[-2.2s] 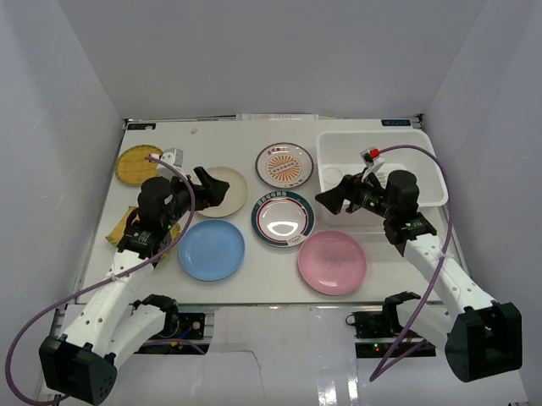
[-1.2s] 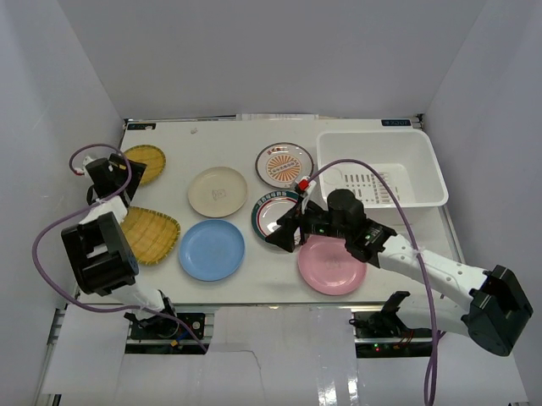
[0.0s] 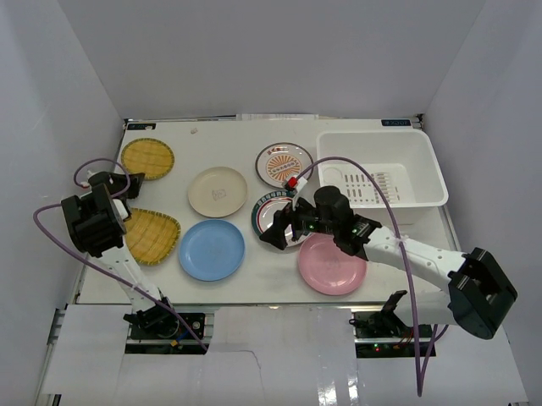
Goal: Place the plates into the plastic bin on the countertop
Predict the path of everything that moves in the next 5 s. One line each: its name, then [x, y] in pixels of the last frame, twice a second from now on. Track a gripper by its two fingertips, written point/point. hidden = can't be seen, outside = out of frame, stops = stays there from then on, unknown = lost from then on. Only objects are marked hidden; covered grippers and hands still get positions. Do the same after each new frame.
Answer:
round yellow woven plate: [147, 159] [176, 155] [226, 177] [251, 185] [298, 170] [357, 167] [352, 182] [354, 185] stops
fan-shaped yellow woven plate: [145, 235] [145, 235] [145, 235] [145, 235] [145, 235] [145, 235] [145, 235] [145, 235] [145, 235] [145, 237] [169, 214]
robot's left gripper: [142, 174]/[142, 174] [171, 160]/[171, 160] [209, 196]/[209, 196] [222, 207]/[222, 207] [225, 211]/[232, 210] [226, 219]/[239, 222] [225, 219]/[238, 222] [192, 180]/[214, 177] [153, 180]/[178, 166] stops
robot's right gripper: [260, 236]/[274, 219] [243, 196]/[260, 184] [259, 174]/[276, 167] [266, 182]/[267, 182] [339, 142]/[339, 142] [381, 173]/[382, 173] [373, 164]/[395, 174] [268, 199]/[271, 198] [181, 215]/[193, 207] [175, 228]/[185, 222] [168, 221]/[169, 221]

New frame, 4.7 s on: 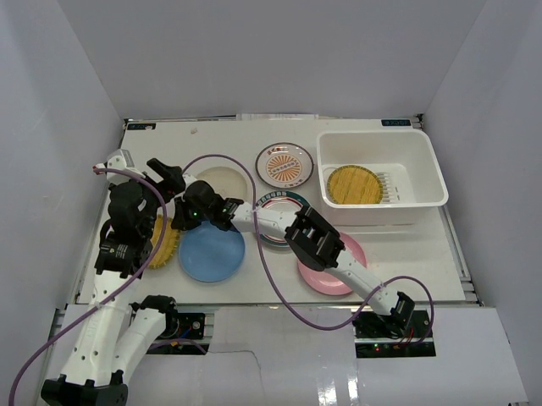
fan-shaped yellow woven plate: [146, 239] [192, 190] [298, 156] [354, 160] [366, 179] [372, 181] stops
blue plate: [212, 251] [212, 251] [212, 251] [212, 251] [212, 251] [212, 251] [212, 251] [224, 226] [349, 145] [358, 176] [356, 182]
cream plate: [218, 191] [218, 191] [218, 191] [218, 191] [218, 191] [218, 191] [213, 186] [202, 155] [221, 113] [313, 147] [372, 157]
robot's left gripper: [152, 181]/[178, 167] [159, 166]/[186, 158] [178, 177]/[202, 168] [192, 194]/[214, 182] [183, 209]/[199, 194] [188, 200]/[196, 193] [187, 199]/[187, 199] [176, 177]/[176, 177] [185, 127]/[185, 127] [289, 153]/[289, 153] [337, 152]/[337, 152]
robot's right gripper: [173, 225]/[174, 225] [183, 198]/[184, 198] [343, 139]/[344, 140] [397, 167]/[398, 167] [394, 157]/[410, 169] [267, 224]/[280, 218] [237, 250]/[252, 244] [248, 229]/[248, 229] [389, 146]/[389, 146] [384, 170]/[403, 180] [435, 134]/[439, 137]

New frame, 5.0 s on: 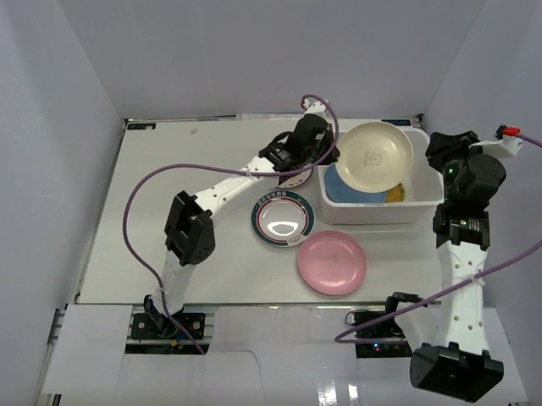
cream plate: [373, 157] [373, 180] stops
orange sunburst plate: [285, 165] [285, 165] [285, 165] [285, 165] [285, 165] [285, 165] [285, 165] [276, 161] [330, 161] [362, 173] [372, 179]
green and red rimmed plate: [283, 218] [283, 218] [283, 218] [284, 218] [284, 220] [267, 238] [265, 257] [263, 254] [268, 229] [278, 198] [330, 171]
robot's left gripper: [337, 152]/[337, 152] [336, 157]/[358, 157] [236, 173]/[259, 166] [245, 228]/[262, 219] [261, 217]/[261, 217] [240, 241]/[240, 241] [238, 256]/[238, 256] [235, 254]/[235, 254] [236, 233]/[236, 233] [243, 194]/[243, 194] [298, 166]/[298, 166]
robot's right gripper: [435, 134]/[439, 137] [391, 137]/[406, 142] [309, 166]/[324, 160] [277, 191]/[293, 181] [281, 192]/[294, 182] [262, 194]/[274, 180] [267, 183]/[269, 180] [248, 164]/[248, 164] [327, 130]/[327, 130] [333, 170]/[355, 163] [385, 132]/[385, 132]

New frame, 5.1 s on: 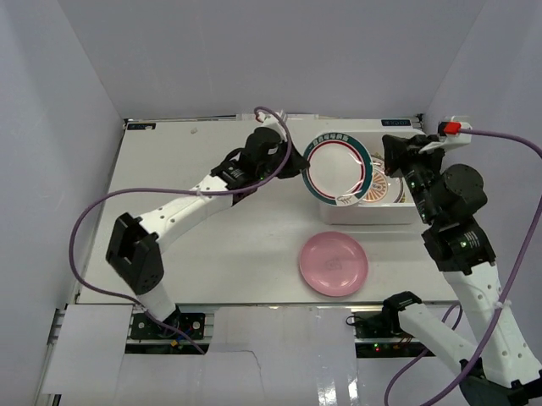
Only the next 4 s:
green and red rimmed plate: [337, 169] [368, 179] stops
pink plate: [334, 264] [334, 264] [334, 264] [328, 262] [319, 261] [289, 223] [376, 171] [370, 178] [369, 178]
robot's left gripper: [307, 163]/[307, 163] [321, 143]/[345, 142] [259, 168]/[284, 173] [210, 215]/[236, 220] [204, 221]/[230, 225] [190, 216]/[216, 217] [189, 217]/[215, 217] [190, 217]/[216, 218] [183, 192]/[210, 197]
robot's right gripper: [384, 135]/[384, 135] [344, 213]/[361, 211] [346, 252]/[366, 258] [353, 260]/[371, 268] [348, 271]/[348, 271] [325, 218]/[325, 218] [411, 179]/[411, 179] [385, 153]/[410, 165] [394, 153]/[423, 154]

